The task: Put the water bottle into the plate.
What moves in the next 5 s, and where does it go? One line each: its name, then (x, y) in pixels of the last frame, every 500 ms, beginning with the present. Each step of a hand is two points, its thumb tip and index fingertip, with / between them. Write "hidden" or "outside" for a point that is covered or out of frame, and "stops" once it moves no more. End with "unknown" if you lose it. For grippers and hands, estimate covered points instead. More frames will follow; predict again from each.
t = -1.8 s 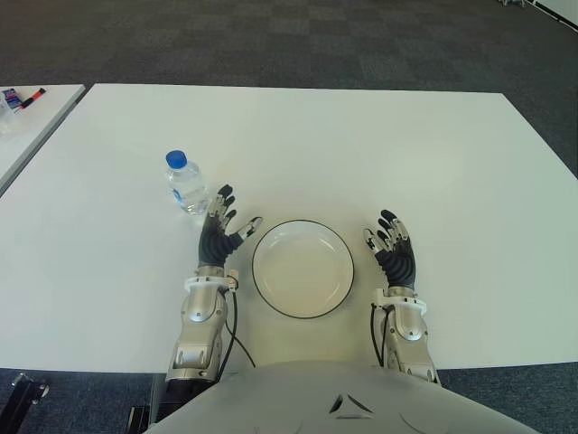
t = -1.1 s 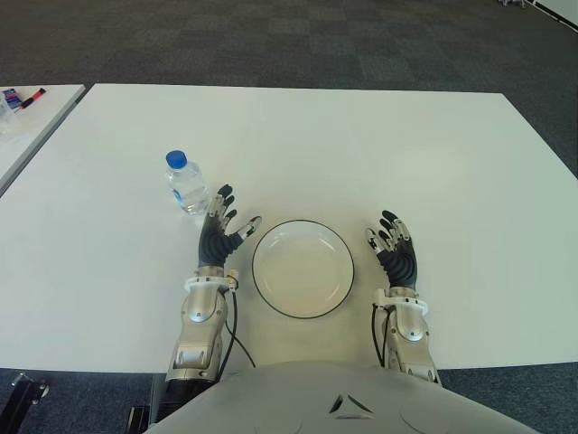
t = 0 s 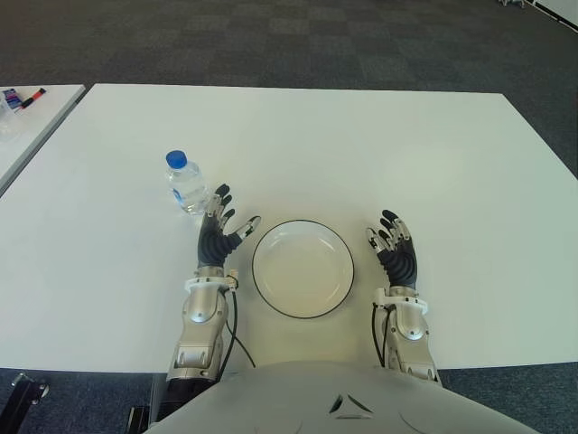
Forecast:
left robot hand: (259, 218)/(226, 185) (262, 212)/(226, 177) (262, 207)/(223, 168) (262, 195)/(220, 151) (260, 173)/(216, 126) (251, 149)/(204, 98) (232, 125)/(179, 72) (219, 128)/(168, 76) (214, 126)/(160, 76) (206, 126)/(153, 80) (200, 127)/(148, 84)

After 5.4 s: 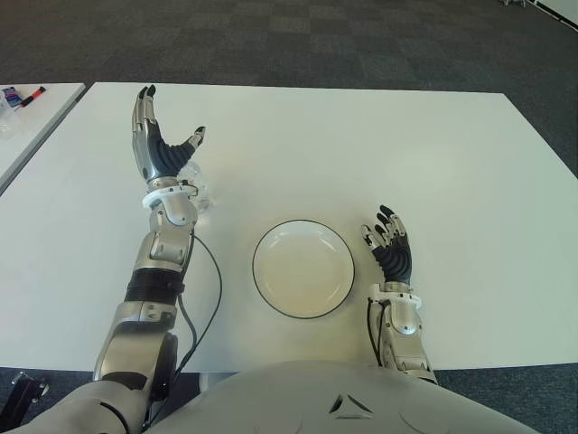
left robot hand: (203, 128)/(154, 86) (205, 129)/(158, 91) (205, 132)/(163, 96) (207, 130)/(165, 94) (210, 129)/(167, 93) (212, 130)/(169, 94) (210, 132)/(166, 96) (206, 134)/(160, 100) (204, 138)/(159, 103) (204, 139)/(159, 105) (205, 142)/(162, 109)

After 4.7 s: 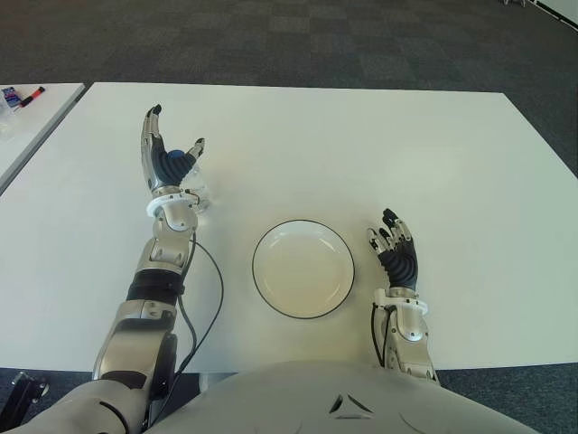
clear water bottle with blue cap: (186, 184) (188, 184) (189, 183) (191, 182) (193, 181) (194, 180) (195, 180) (197, 179) (198, 178) stops
left robot hand: (203, 139)/(159, 106) (206, 144)/(163, 111) (208, 149)/(168, 117) (211, 152)/(172, 120) (214, 153)/(175, 120) (215, 152)/(177, 120) (215, 152)/(178, 120) (217, 152)/(180, 121) (218, 153)/(182, 122) (220, 154)/(184, 123) (220, 159)/(185, 129)

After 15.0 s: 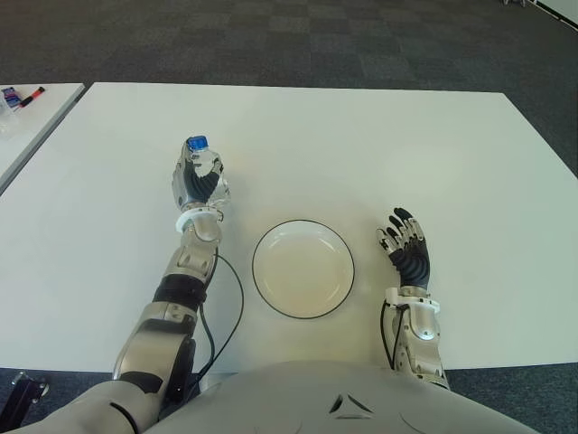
clear water bottle with blue cap: (210, 173) (209, 174) (209, 174) (208, 174) (208, 173) (208, 170) (208, 168) (206, 165) (207, 161) (212, 161) (218, 164)
left robot hand: (219, 159)/(193, 138) (218, 158)/(192, 139) (218, 159)/(192, 140) (217, 159)/(192, 140) (217, 157)/(191, 138) (217, 154)/(190, 135) (218, 151)/(190, 132) (216, 149)/(187, 125) (216, 145)/(186, 120) (221, 146)/(191, 118) (227, 149)/(198, 118)

